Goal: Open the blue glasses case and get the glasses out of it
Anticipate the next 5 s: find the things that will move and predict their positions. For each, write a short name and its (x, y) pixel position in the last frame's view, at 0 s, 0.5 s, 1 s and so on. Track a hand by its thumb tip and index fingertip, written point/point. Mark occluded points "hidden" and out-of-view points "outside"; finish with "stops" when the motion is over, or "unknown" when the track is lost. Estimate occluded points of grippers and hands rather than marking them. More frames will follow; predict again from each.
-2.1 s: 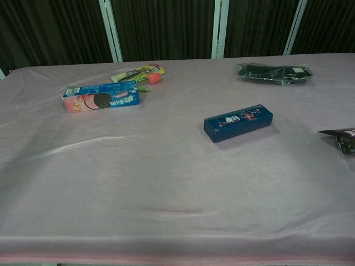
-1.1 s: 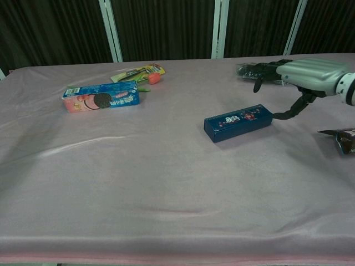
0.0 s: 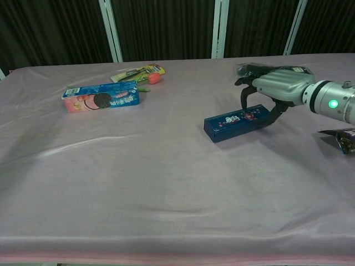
blue glasses case: (239, 123) (238, 123) (238, 123) (236, 121) (233, 118) (232, 120) (230, 122) (227, 140) (263, 153) (275, 142) (275, 142)
thin wire-framed glasses: hidden hidden hidden hidden hidden hidden hidden (244, 139) (267, 140) (265, 129) (266, 129)
five-fingered robot hand: (254, 124)/(245, 110) (251, 123)/(247, 114) (249, 119)/(248, 112) (243, 106)/(239, 95) (231, 98)/(214, 69) (226, 123)/(206, 96) (224, 145)/(211, 127) (269, 170)/(249, 151) (316, 162)/(296, 149) (282, 130)/(273, 121) (271, 124)/(263, 115)

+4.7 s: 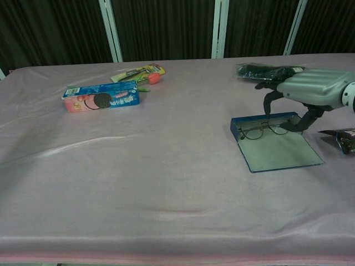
blue glasses case: (275, 142) (275, 142) (275, 142) (272, 144) (253, 131) (241, 131) (239, 135) (248, 109) (256, 107) (258, 110) (258, 110)
thin wire-framed glasses: (266, 129) (266, 129) (266, 130) (264, 131) (250, 118) (242, 119) (256, 151) (257, 155) stops
five-fingered robot hand: (280, 126)/(268, 115) (264, 122)/(258, 115) (257, 122)/(256, 117) (254, 123)/(255, 118) (241, 108)/(241, 101) (231, 108)/(231, 100) (226, 112)/(226, 103) (240, 88)/(239, 79) (246, 92)/(231, 67) (262, 118)/(250, 95) (264, 143)/(262, 132)

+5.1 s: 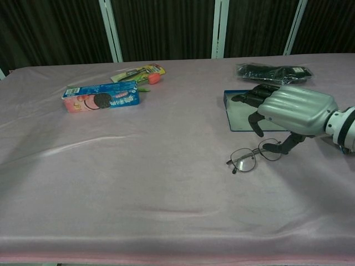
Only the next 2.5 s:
thin wire-framed glasses: (257, 156) (257, 156) (255, 157) (239, 150) (190, 147) (146, 158)
five-fingered robot hand: (263, 146)/(262, 136) (255, 152)/(256, 144) (252, 154)/(255, 150) (235, 147)/(240, 145) (185, 144)/(190, 142) (141, 154)/(144, 151)

